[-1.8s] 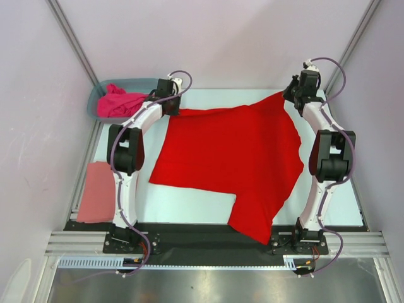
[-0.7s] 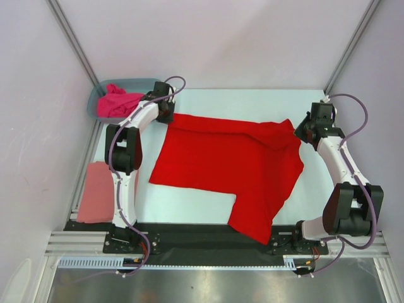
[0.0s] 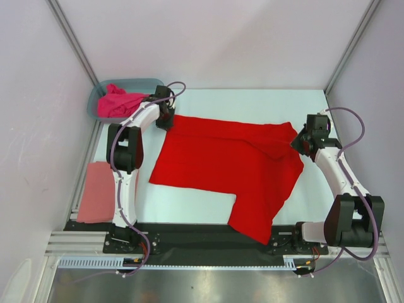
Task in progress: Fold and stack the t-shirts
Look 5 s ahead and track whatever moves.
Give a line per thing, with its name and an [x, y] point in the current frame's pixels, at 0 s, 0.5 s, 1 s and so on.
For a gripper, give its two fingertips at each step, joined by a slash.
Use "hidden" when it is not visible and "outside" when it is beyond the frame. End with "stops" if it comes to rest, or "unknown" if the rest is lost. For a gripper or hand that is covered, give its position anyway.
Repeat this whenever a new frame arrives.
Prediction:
robot's left gripper: [169, 130]/[169, 130] [169, 131]/[169, 131] [169, 131]/[169, 131] [169, 132]/[169, 132] [168, 132]/[168, 132] [160, 137]/[167, 138] [175, 121]/[179, 120] [179, 126]/[183, 126] [179, 124]/[183, 124] [179, 128]/[182, 127] [178, 128]/[182, 127]
robot's right gripper: [294, 146]/[294, 146] [293, 152]/[293, 152] [293, 155]/[293, 155] [291, 165]/[291, 165] [289, 175]/[289, 175] [289, 147]/[299, 155] [288, 129]/[296, 135] [290, 127]/[296, 135] [290, 125]/[293, 133] [291, 126]/[292, 133] [296, 125]/[298, 132]

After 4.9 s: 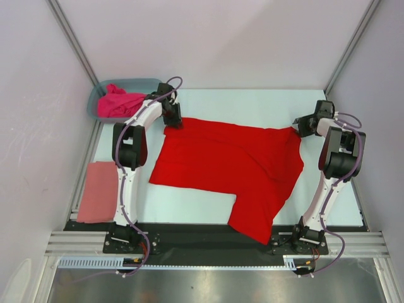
robot's left gripper: [178, 128]/[182, 127] [178, 128]/[182, 127] [178, 128]/[182, 127] [174, 128]/[183, 126] [180, 135]/[187, 134] [185, 135]/[191, 134] [195, 143]/[201, 143] [195, 147]/[201, 146] stops
robot's right gripper: [295, 125]/[297, 132] [297, 123]/[302, 133] [290, 124]/[295, 132] [272, 137]/[284, 143] [265, 165]/[277, 166] [266, 173]/[276, 173] [273, 152]/[274, 152] [275, 132]/[284, 133] [274, 154]/[281, 158] [271, 149]/[277, 153] [270, 149]/[271, 149]

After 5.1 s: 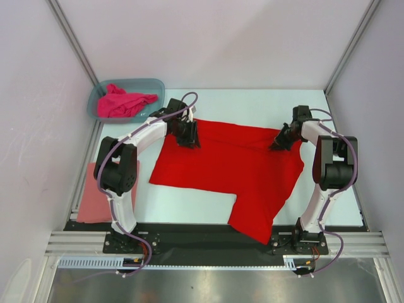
robot's left gripper: [195, 148]/[200, 147] [194, 148]/[199, 147] [193, 151]/[198, 151] [193, 151]/[199, 150] [195, 146]/[200, 145] [204, 147]/[210, 147] [219, 157]/[225, 158] [218, 157]/[224, 158] [218, 157]/[223, 158] [218, 157]/[223, 158] [215, 155]/[221, 156]
robot's right gripper: [270, 148]/[270, 149] [269, 152]/[269, 152] [255, 165]/[255, 165] [254, 165]/[254, 165] [252, 166]/[258, 175] [285, 158]/[290, 163] [282, 174]/[285, 177] [279, 177]/[283, 179] [281, 177]/[281, 177] [280, 177]/[280, 177] [281, 181]/[281, 181]

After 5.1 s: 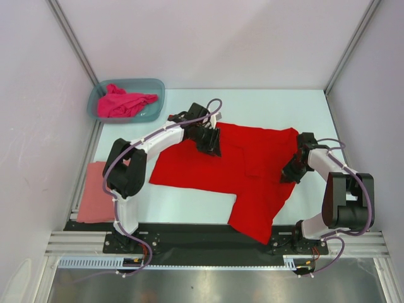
robot's left gripper: [215, 155]/[221, 156] [215, 155]/[220, 156] [214, 154]/[219, 155] [212, 153]/[217, 153] [193, 128]/[199, 127] [187, 127]/[191, 126] [183, 124]/[186, 123] stops
robot's right gripper: [281, 182]/[281, 182] [283, 183]/[283, 183] [285, 182]/[285, 182] [280, 191]/[281, 191] [289, 143]/[298, 153] [294, 129]/[302, 136] [296, 130]/[298, 132] [307, 130]/[307, 131] [297, 125]/[302, 131] [291, 130]/[294, 133] [298, 132]/[298, 132]

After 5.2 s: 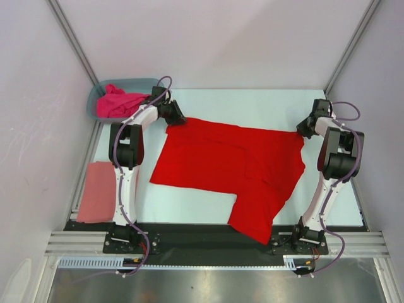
red t-shirt: [238, 167] [243, 160] [250, 153] stops
crumpled magenta t-shirt: [121, 104] [120, 106] [118, 111] stops
robot's left gripper: [184, 124]/[187, 122] [185, 121]/[188, 120] [187, 115]/[191, 112] [191, 114]/[199, 110] [194, 115]/[202, 114] [178, 182]/[185, 182] [173, 180]/[181, 177] [174, 177]/[183, 174] [174, 180]/[183, 176] [173, 180]/[182, 175] [176, 177]/[176, 177]
robot's right gripper: [300, 132]/[300, 132] [301, 119]/[301, 119] [300, 107]/[300, 107] [301, 96]/[308, 104] [317, 103]/[327, 113] [291, 175]/[297, 180] [296, 190]/[301, 195] [295, 192]/[299, 196] [296, 192]/[296, 192] stops

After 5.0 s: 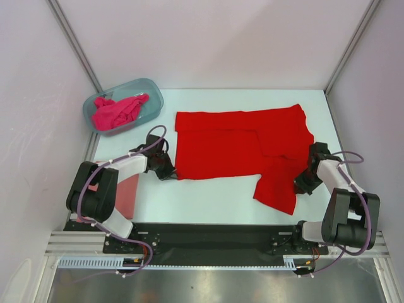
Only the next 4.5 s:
red t-shirt: [252, 150] [250, 149] [249, 146] [246, 138] [245, 136] stops
robot's left gripper: [177, 177]/[177, 177] [170, 183]/[170, 183] [170, 161]/[170, 161] [172, 143]/[172, 143] [174, 135]/[174, 135] [174, 135]/[174, 135] [172, 135]/[172, 135] [169, 136]/[173, 134] [176, 128]/[182, 125] [184, 148]/[189, 146]
robot's right gripper: [297, 192]/[297, 192] [303, 195]/[303, 195] [312, 157]/[312, 157] [305, 132]/[305, 132] [299, 119]/[299, 119] [295, 118]/[295, 118] [290, 116]/[290, 116] [289, 115]/[289, 115] [292, 116]/[292, 116] [289, 119]/[289, 119]

